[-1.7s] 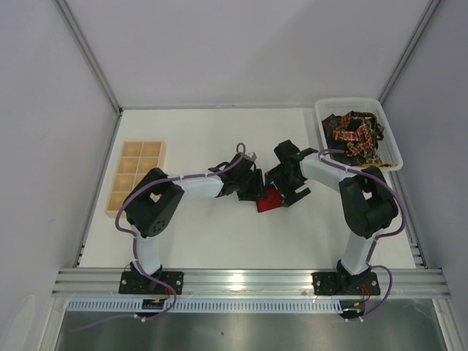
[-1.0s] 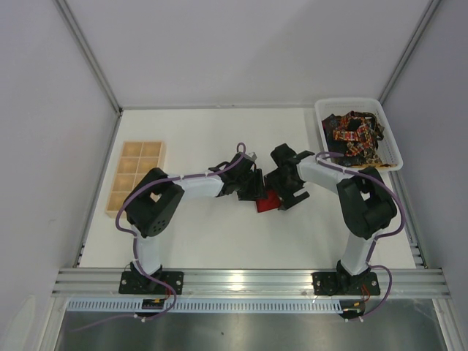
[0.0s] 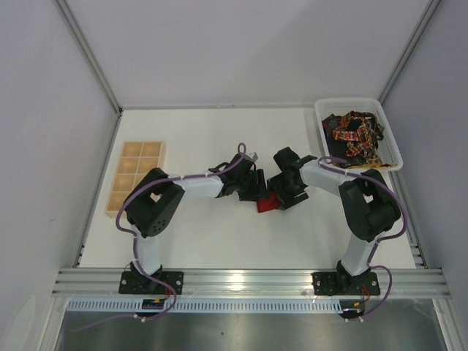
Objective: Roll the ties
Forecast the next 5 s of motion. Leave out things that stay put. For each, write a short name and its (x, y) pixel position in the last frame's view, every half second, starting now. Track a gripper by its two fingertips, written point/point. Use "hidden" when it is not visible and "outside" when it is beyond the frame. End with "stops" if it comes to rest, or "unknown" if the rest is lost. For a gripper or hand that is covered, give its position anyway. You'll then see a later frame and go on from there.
robot's right gripper: (270, 192)/(279, 208) (271, 193)/(278, 208) (270, 193)/(277, 207) (269, 192)/(276, 206) (268, 192)/(275, 206) (267, 192)/(273, 205) (266, 192)/(272, 205) (265, 191)/(271, 204) (265, 191)/(271, 204) (264, 188)/(271, 203) (262, 183)/(272, 202)

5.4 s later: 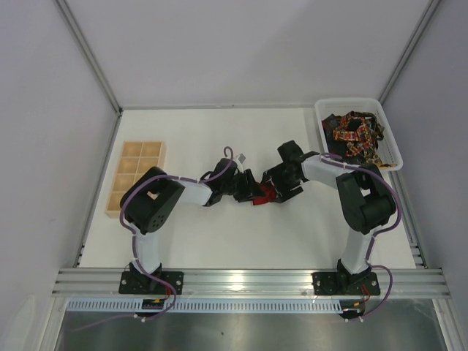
robot's left gripper: (258, 198)/(265, 195) (258, 197)/(269, 193) (257, 196)/(268, 192) (251, 192)/(265, 187) (252, 190)/(265, 186) (252, 188)/(266, 185) (252, 189)/(265, 187) (255, 191)/(268, 190) (259, 193)/(272, 193) (261, 193)/(270, 192) (263, 192)/(268, 192)

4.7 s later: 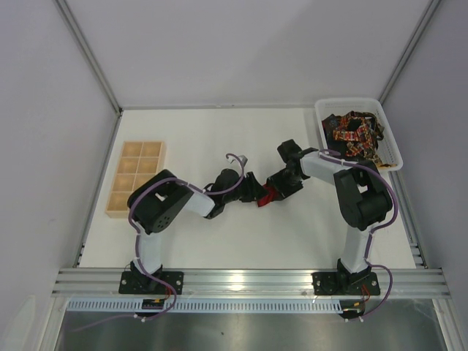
red rolled tie: (266, 195) (266, 195) (268, 197) (245, 193) (214, 186) (172, 178) (143, 173) (142, 174) (143, 183) stops
robot's left gripper: (262, 193)/(268, 192) (263, 192)/(267, 191) (264, 194)/(269, 194) (258, 200)/(263, 199) (213, 184)/(219, 183) (140, 181)/(145, 175) (137, 175)/(140, 168) (134, 176)/(138, 169) (137, 187)/(140, 181) (140, 185)/(144, 179) (143, 187)/(146, 181)
robot's right gripper: (267, 192)/(273, 201) (266, 190)/(274, 203) (263, 187)/(277, 204) (280, 190)/(301, 203) (282, 189)/(305, 197) (278, 191)/(301, 197) (278, 194)/(300, 199) (281, 194)/(303, 200) stops

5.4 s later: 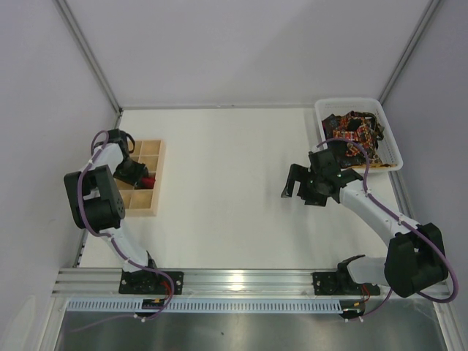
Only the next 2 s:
robot's left gripper: (143, 188)/(146, 182) (140, 191)/(146, 181) (137, 193)/(144, 180) (134, 192)/(143, 177) (130, 187)/(144, 167)

